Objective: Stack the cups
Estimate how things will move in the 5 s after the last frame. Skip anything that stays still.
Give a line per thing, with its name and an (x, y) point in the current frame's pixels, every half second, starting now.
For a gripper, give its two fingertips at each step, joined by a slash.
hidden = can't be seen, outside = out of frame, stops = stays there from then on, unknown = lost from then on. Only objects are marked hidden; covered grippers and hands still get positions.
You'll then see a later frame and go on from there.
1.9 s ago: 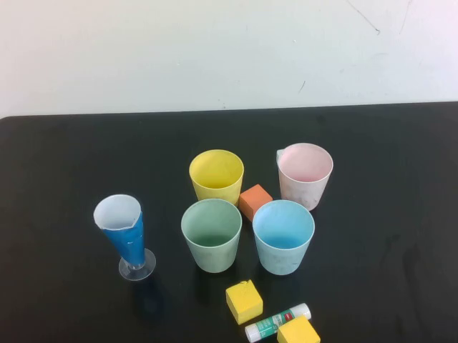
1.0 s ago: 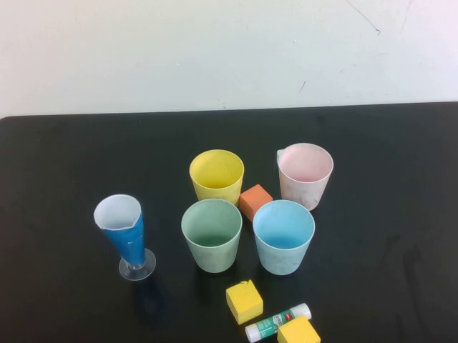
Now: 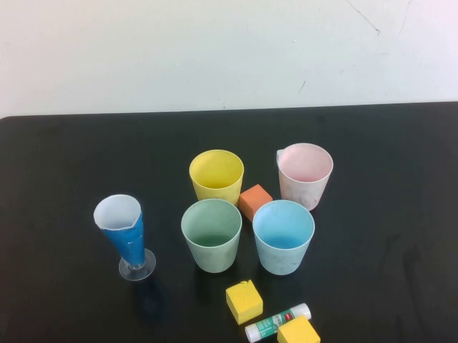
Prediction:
green cup: (212, 235) (212, 235) (212, 235) (212, 235) (212, 235) (214, 234) (211, 192) (210, 149) (218, 164) (216, 174) (216, 174)
robot's left gripper: (3, 325)/(3, 325) outside outside (100, 167)/(100, 167) (188, 183)/(209, 194) (201, 226)/(222, 237) (216, 182)/(216, 182) (202, 134)/(203, 134) (214, 163)/(222, 166) (201, 101)/(204, 102) (123, 166)/(123, 166)

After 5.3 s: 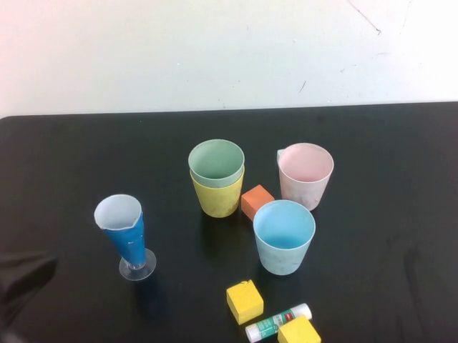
light blue cup: (283, 237) (283, 237) (283, 237) (291, 241) (308, 190) (321, 125) (313, 156) (310, 168) (309, 125) (275, 86) (234, 125)
pink cup: (305, 177) (305, 177) (305, 177) (305, 177) (305, 177) (305, 178) (305, 177) (307, 177) (305, 134) (269, 95) (230, 133)
robot's left gripper: (53, 267)/(53, 267) (9, 290)/(9, 291) outside outside outside outside outside outside (12, 302)/(12, 302) (19, 290)/(19, 290) (18, 293)/(18, 293)
robot's right gripper: outside (391, 216)/(391, 216) (323, 208)/(324, 207) (290, 230)/(313, 213) (305, 202)/(306, 200) (341, 98)/(342, 97) (329, 141)/(332, 138) (316, 143)/(336, 130) (319, 169)/(322, 166) (258, 77)/(262, 73) (226, 150)/(232, 144)

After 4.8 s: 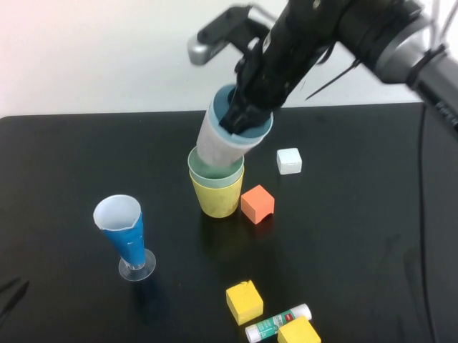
green cup: (216, 174) (221, 161) (226, 149) (272, 196) (314, 232) (336, 225) (339, 225) stops
yellow cup: (217, 183) (222, 169) (227, 154) (273, 202) (314, 238) (334, 232) stops
light blue cup: (236, 122) (231, 130) (226, 139) (271, 184) (312, 219) (339, 209) (343, 208) stops
pink cup: (231, 131) (229, 138) (226, 144) (271, 190) (313, 226) (337, 217) stops
robot's left gripper: (19, 290)/(19, 290) (18, 294)/(18, 295) (18, 295)/(18, 295) (18, 295)/(18, 295) (18, 295)/(18, 295) (18, 294)/(19, 294) (11, 300)/(11, 300) outside outside stops
robot's right gripper: (234, 128)/(238, 125) (217, 171)/(235, 154) (221, 136)/(231, 126) (279, 130)/(290, 117) (300, 222)/(310, 211) (321, 192)/(334, 180) (394, 109)/(403, 98) outside outside outside outside

